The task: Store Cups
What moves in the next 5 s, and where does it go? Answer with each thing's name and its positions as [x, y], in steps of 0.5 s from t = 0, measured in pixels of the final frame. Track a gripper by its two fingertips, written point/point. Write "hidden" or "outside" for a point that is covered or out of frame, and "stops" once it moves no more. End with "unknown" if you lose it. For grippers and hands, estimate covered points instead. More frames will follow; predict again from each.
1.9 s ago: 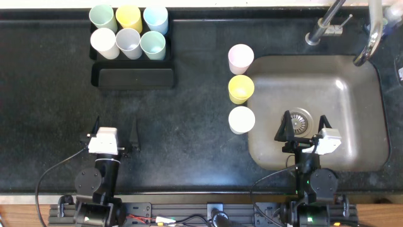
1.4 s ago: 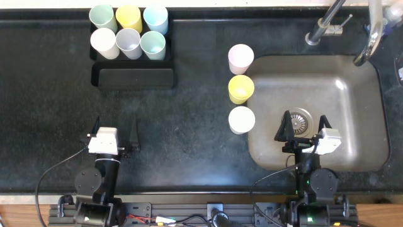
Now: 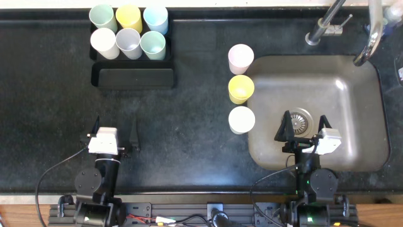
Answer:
pink cup: [241, 59] [241, 59] [241, 59] [241, 59] [241, 59] [241, 59] [241, 59] [241, 59] [219, 53] [178, 42] [131, 52]
robot's left gripper: [99, 116]/[133, 119] [99, 116]/[133, 119] [98, 114]/[132, 114] [126, 54]/[156, 41] [203, 50]/[235, 46] [216, 57]/[245, 53] [212, 59]/[240, 55] [210, 60]/[239, 55] [223, 57]/[225, 57] [207, 56]/[207, 56] [77, 62]/[77, 61]

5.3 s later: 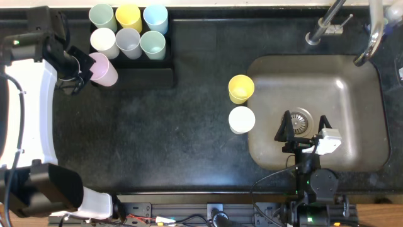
robot's left gripper: [88, 79]/[88, 78] [87, 71]/[87, 71] [90, 72]/[90, 72] [93, 74]/[93, 74] [92, 74]/[93, 74] [84, 85]/[101, 61] [79, 75]/[98, 47] [191, 76]/[223, 68] [201, 88]/[232, 82] [206, 92]/[233, 87] [221, 88]/[221, 88]

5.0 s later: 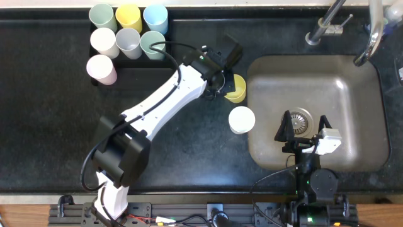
yellow cup: [234, 88] [196, 79] [158, 70] [128, 64] [129, 67] stops
robot's left gripper: [221, 88]/[221, 88] [143, 55]/[143, 55] [111, 60]/[112, 60] [116, 71]/[116, 71] [118, 73]/[118, 73] [113, 78]/[123, 68] [105, 82]/[127, 60] [86, 108]/[118, 94] [90, 108]/[126, 109] [97, 118]/[132, 121] [96, 118]/[130, 121]

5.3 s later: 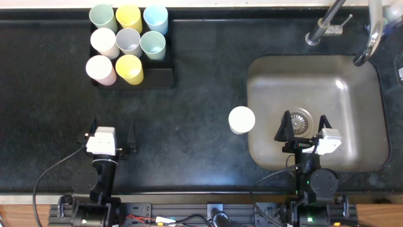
white cup: [241, 120] [241, 120] [241, 120] [241, 120] [241, 120] [241, 120] [241, 120] [238, 110] [206, 82] [173, 59] [165, 66]
robot's right gripper: [288, 111]/[321, 115] [288, 111]/[321, 115] [292, 111]/[328, 115] [286, 112]/[325, 110] [259, 125]/[287, 109] [252, 121]/[277, 106] [250, 118]/[271, 104] [250, 114]/[250, 114] [229, 64]/[229, 64] [171, 61]/[171, 61] [171, 63]/[171, 63]

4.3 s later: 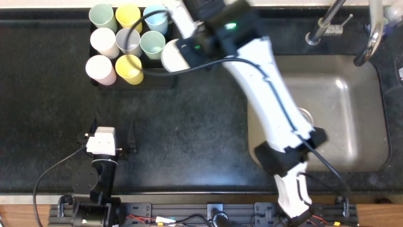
white cup: [176, 55] [168, 63] [160, 71] [161, 68] [162, 68] [162, 70] [162, 72] [162, 72] [160, 70] stops
robot's right gripper: [188, 53]/[188, 53] [170, 61]/[170, 61] [171, 67]/[171, 67] [173, 63]/[173, 63] [174, 63]/[174, 63] [173, 65]/[173, 65] [174, 68]/[174, 68] [164, 78]/[184, 57] [170, 77]/[191, 56] [247, 47]/[286, 37] [272, 63]/[309, 62]

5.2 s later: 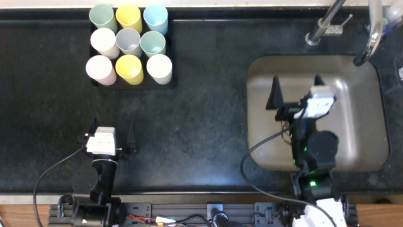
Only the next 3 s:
robot's right gripper: [274, 78]/[312, 77] [282, 98]/[317, 100] [286, 114]/[320, 117] [291, 111]/[327, 116] stops

